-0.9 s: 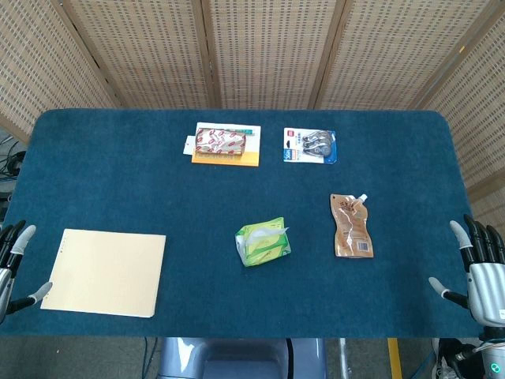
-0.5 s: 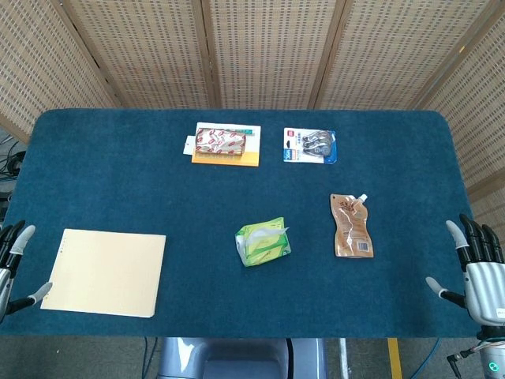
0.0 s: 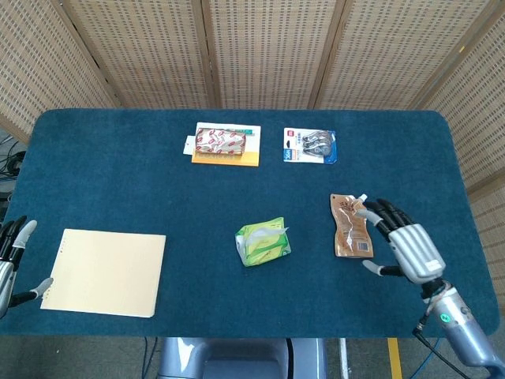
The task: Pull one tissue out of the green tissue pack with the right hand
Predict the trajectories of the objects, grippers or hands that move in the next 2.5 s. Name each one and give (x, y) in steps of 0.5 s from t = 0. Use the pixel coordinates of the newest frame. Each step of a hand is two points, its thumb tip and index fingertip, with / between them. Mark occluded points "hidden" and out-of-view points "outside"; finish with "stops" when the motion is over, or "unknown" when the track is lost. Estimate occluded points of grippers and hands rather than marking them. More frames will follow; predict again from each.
white tissue: (264, 235) (264, 235) (264, 235) (264, 235) (263, 217) (288, 185)
left hand: (51, 280)/(35, 222) (49, 271)/(31, 213) (48, 269)/(28, 211) (47, 268)/(27, 210) stops
right hand: (365, 263)/(357, 212) (299, 243)/(287, 211) (288, 243)/(278, 222) (280, 243)/(272, 228) (282, 213)/(273, 195) (310, 177)/(304, 161)

